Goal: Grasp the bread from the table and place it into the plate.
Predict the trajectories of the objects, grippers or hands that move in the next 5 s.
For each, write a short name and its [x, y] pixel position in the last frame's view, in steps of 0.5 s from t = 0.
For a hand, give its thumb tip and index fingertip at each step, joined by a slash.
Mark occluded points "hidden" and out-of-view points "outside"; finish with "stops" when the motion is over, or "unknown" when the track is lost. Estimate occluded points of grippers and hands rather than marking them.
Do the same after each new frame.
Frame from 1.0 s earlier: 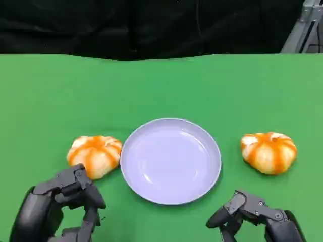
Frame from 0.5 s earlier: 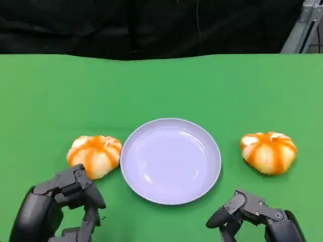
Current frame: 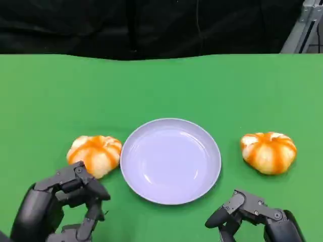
orange-striped bread roll: [95, 157] [95, 157] [95, 157] [95, 157] [107, 153] [126, 146] [146, 140] [159, 152] [163, 174] stops
left robot hand: [96, 198]/[108, 197] [98, 189]/[111, 162] [99, 181]/[113, 135] [97, 176]/[111, 140] [108, 170]/[121, 139] [129, 164]/[139, 136] [149, 157]/[157, 132] [155, 162]/[173, 132] [144, 173]/[177, 132] [138, 168]/[168, 125] [127, 169]/[142, 140]
right robot hand: [223, 226]/[207, 225] [219, 225]/[204, 223] [216, 224]/[201, 222] stops

